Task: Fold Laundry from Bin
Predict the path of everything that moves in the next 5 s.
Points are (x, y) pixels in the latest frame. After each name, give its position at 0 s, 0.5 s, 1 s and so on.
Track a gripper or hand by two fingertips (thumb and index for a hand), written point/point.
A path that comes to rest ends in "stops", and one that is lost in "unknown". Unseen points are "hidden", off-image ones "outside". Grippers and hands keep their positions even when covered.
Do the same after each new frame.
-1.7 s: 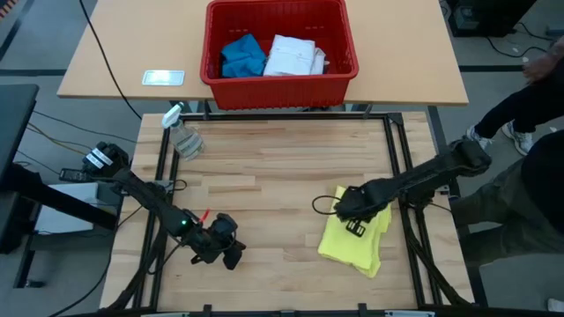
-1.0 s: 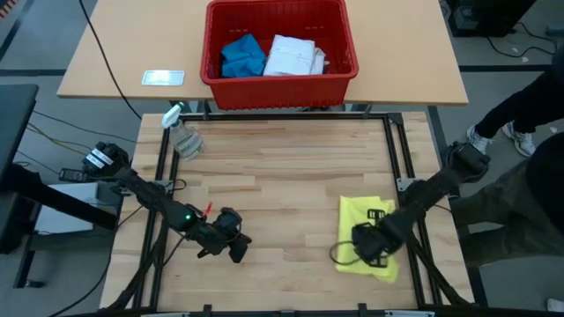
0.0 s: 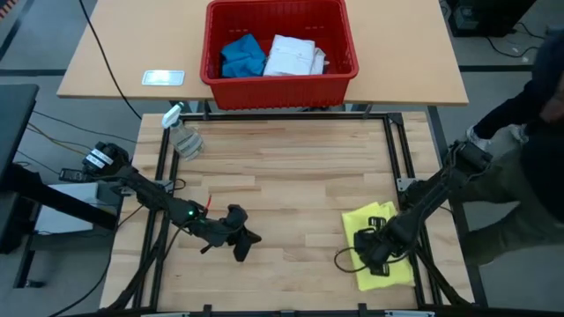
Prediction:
operator's right hand: outside outside outside outside (317, 301)/(333, 282) (328, 299)/(349, 262) (335, 304)/(352, 268) (339, 304)/(354, 268) (342, 296)/(358, 258) (351, 286)/(368, 250) (356, 293)/(374, 261)
robot's left gripper: (261, 239)/(261, 240) (261, 237)/(261, 238) (254, 213)/(254, 214) (253, 166)/(255, 169) (253, 148)/(256, 152) (248, 140)/(252, 144) (247, 138)/(250, 142) (248, 134)/(253, 141) (246, 128)/(253, 136) stops
robot's right gripper: (372, 251)/(372, 251) (363, 249)/(363, 249) (322, 214)/(322, 214) (293, 134)/(293, 134) (286, 80)/(286, 80) (299, 86)/(303, 76) (305, 93)/(309, 78) (304, 105)/(306, 89) (305, 90)/(309, 74) (320, 92)/(324, 78) (324, 98)/(326, 91)

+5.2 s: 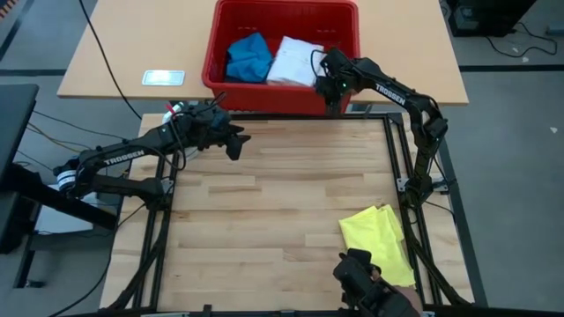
red plastic bin: (283, 57) (288, 64) (294, 72) (295, 76) (293, 77) stops
white shirt: (299, 64) (303, 71) (306, 80) (307, 85) stops
blue garment: (248, 59) (254, 66) (260, 72) stops
operator's right hand: (358, 299)/(375, 269) outside outside outside outside (360, 302)/(375, 277) (348, 289)/(362, 265) (360, 277)/(373, 251) (357, 279)/(362, 250) (349, 284)/(344, 252) (338, 285)/(345, 256)
robot's left gripper: (244, 130)/(251, 137) (242, 126)/(249, 133) (242, 126)/(249, 133) (241, 123)/(247, 131) (257, 145)/(262, 153) (259, 110)/(265, 115) (246, 109)/(253, 113) (252, 116)/(258, 120) (248, 100)/(255, 104) (241, 114)/(247, 119) (241, 121)/(248, 126)
robot's right gripper: (326, 106)/(328, 98) (335, 116)/(337, 109) (340, 130)/(342, 123) (338, 131)/(341, 125) (326, 115)/(331, 111) (328, 83)/(334, 80) (310, 100)/(315, 96) (328, 92)/(333, 89) (323, 95)/(328, 91) (318, 98)/(323, 93) (309, 97)/(317, 88)

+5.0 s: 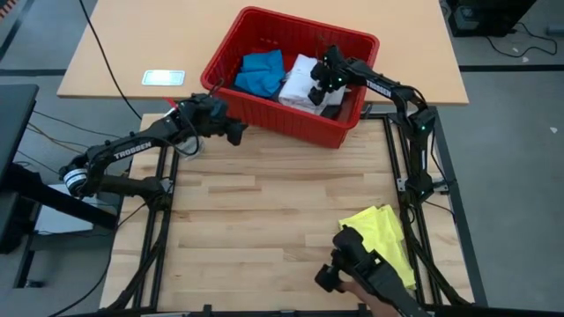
red plastic bin: (290, 77) (290, 77) (290, 77) (290, 77) (290, 77) (290, 75) (289, 68) (290, 59) (292, 56) stops
white shirt: (308, 85) (309, 85) (316, 103) (310, 173) (296, 212) stops
blue garment: (260, 73) (260, 73) (260, 73) (260, 73) (260, 73) (259, 73) (257, 69) (256, 63) stops
dark gray garment: (310, 93) (310, 93) (310, 93) (310, 93) (310, 93) (310, 92) (309, 82) (309, 69) (309, 65) stops
operator's right hand: (338, 285)/(345, 256) (345, 276)/(352, 253) (357, 296)/(366, 273) outside outside outside outside outside outside (350, 307)/(368, 286) (351, 306)/(369, 285)
robot's left gripper: (241, 121)/(248, 126) (241, 124)/(248, 129) (238, 121)/(243, 127) (242, 135)/(244, 144) (242, 151)/(243, 159) (241, 145)/(245, 153) (241, 138)/(246, 145) (239, 136)/(245, 141) (241, 134)/(249, 139) (250, 111)/(258, 115) (237, 89)/(245, 91)
robot's right gripper: (309, 97)/(317, 88) (317, 91)/(317, 90) (319, 62)/(319, 61) (320, 139)/(320, 138) (295, 187)/(296, 176) (298, 151)/(303, 142) (303, 124)/(309, 116) (310, 101)/(317, 94) (310, 100)/(317, 93) (312, 107)/(318, 100) (319, 84)/(326, 76)

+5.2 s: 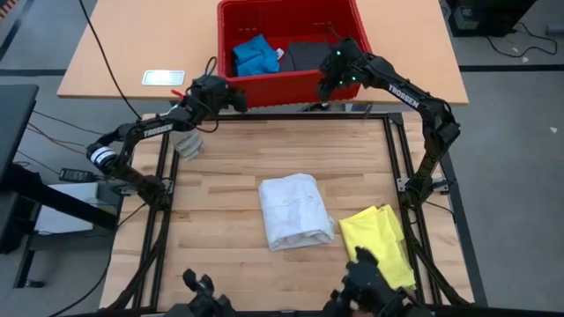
white shirt: (296, 212) (296, 212) (296, 212) (295, 206) (297, 173) (294, 184) (290, 208) (290, 208) (289, 207) (288, 207) (284, 219)
robot's left gripper: (238, 89)/(246, 91) (243, 140)/(248, 147) (236, 203)/(239, 210) (235, 202)/(239, 209) (242, 182)/(246, 189) (241, 189)/(245, 196) (240, 188)/(244, 195) (255, 196)/(261, 201) (271, 195)/(274, 198) (271, 196)/(271, 196) (243, 268)/(243, 268)
robot's right gripper: (315, 90)/(322, 83) (299, 145)/(306, 139) (307, 196)/(316, 191) (308, 188)/(308, 188) (281, 149)/(281, 149) (286, 237)/(286, 234) (287, 211)/(291, 200) (307, 191)/(316, 183) (306, 198)/(313, 192) (295, 186)/(295, 186) (313, 252)/(313, 252)

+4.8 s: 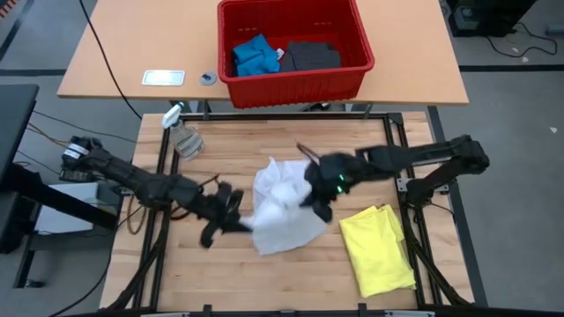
white shirt: (285, 208) (283, 231) (282, 240) (282, 240) (282, 240) (282, 240) (283, 238) (285, 232) stops
robot's left gripper: (254, 230)/(254, 230) (243, 311)/(243, 311) outside (243, 297)/(242, 305) (256, 282)/(257, 289) (260, 260)/(263, 267) (264, 252)/(266, 258) (262, 248)/(266, 253) (254, 246)/(257, 251) (250, 254)/(253, 260) (252, 259)/(254, 264)
robot's right gripper: (300, 208)/(300, 208) (316, 297)/(316, 296) (316, 311)/(318, 305) (291, 236)/(296, 232) (291, 191)/(296, 188) (296, 185)/(300, 183) (309, 175)/(312, 173) (300, 151)/(302, 149) (291, 192)/(293, 190) (292, 236)/(295, 234) (309, 257)/(309, 257)

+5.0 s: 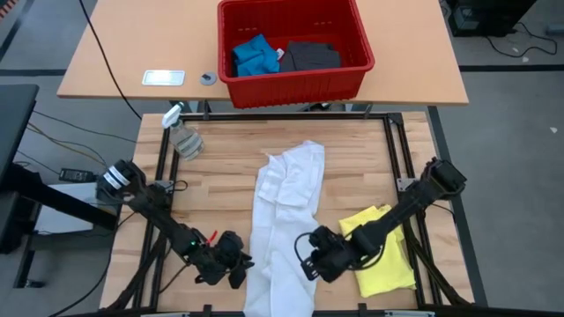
robot's left gripper: (252, 259)/(254, 264) (251, 262)/(254, 270) (256, 252)/(259, 260) (263, 245)/(264, 249) (261, 254)/(262, 257) (250, 274)/(252, 277) (256, 274)/(256, 275) (258, 255)/(258, 256) (254, 251)/(255, 252) (252, 238)/(253, 239) (254, 229)/(255, 230)
robot's right gripper: (309, 257)/(309, 257) (311, 262)/(311, 262) (308, 265)/(308, 265) (313, 262)/(314, 262) (307, 262)/(307, 262) (320, 280)/(320, 280) (309, 255)/(309, 255) (302, 187)/(302, 187) (313, 178)/(313, 178) (324, 202)/(324, 201) (312, 206)/(312, 206)

